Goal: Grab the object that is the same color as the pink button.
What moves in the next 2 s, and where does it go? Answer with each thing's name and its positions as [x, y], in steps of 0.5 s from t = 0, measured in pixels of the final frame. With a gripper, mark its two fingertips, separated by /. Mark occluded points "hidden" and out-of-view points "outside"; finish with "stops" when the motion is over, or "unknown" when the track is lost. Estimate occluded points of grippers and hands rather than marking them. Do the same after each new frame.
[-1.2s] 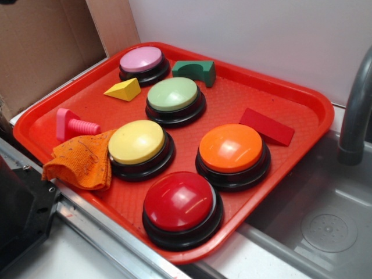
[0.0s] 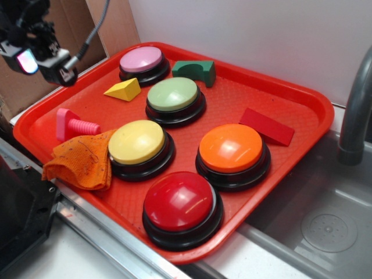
pink plastic bolt: [74, 126] [74, 126] [76, 121] [78, 110] [80, 103]
black robot gripper: [28, 73]/[67, 85] [38, 101]/[76, 116] [47, 117]/[81, 132] [55, 116]/[81, 125] [59, 116]/[81, 121]

